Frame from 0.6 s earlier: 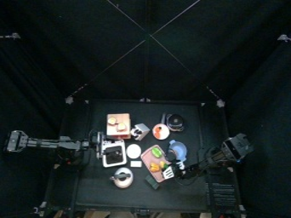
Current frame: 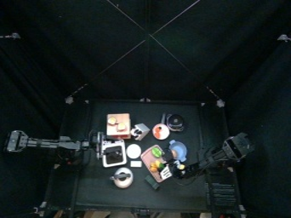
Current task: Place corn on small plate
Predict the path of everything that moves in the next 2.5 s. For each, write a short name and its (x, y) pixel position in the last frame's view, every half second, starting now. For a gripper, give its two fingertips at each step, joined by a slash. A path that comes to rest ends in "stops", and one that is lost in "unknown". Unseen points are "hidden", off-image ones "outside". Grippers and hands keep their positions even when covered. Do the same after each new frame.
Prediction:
yellow toy corn with green husk: (160, 165) (149, 156) (142, 153) (136, 151) (134, 150) (134, 150)
robot's right gripper: (156, 170)/(162, 165) (147, 162)/(152, 156) (136, 156)/(142, 150) (133, 155)/(138, 149) (130, 154)/(137, 147) (130, 154)/(137, 147)

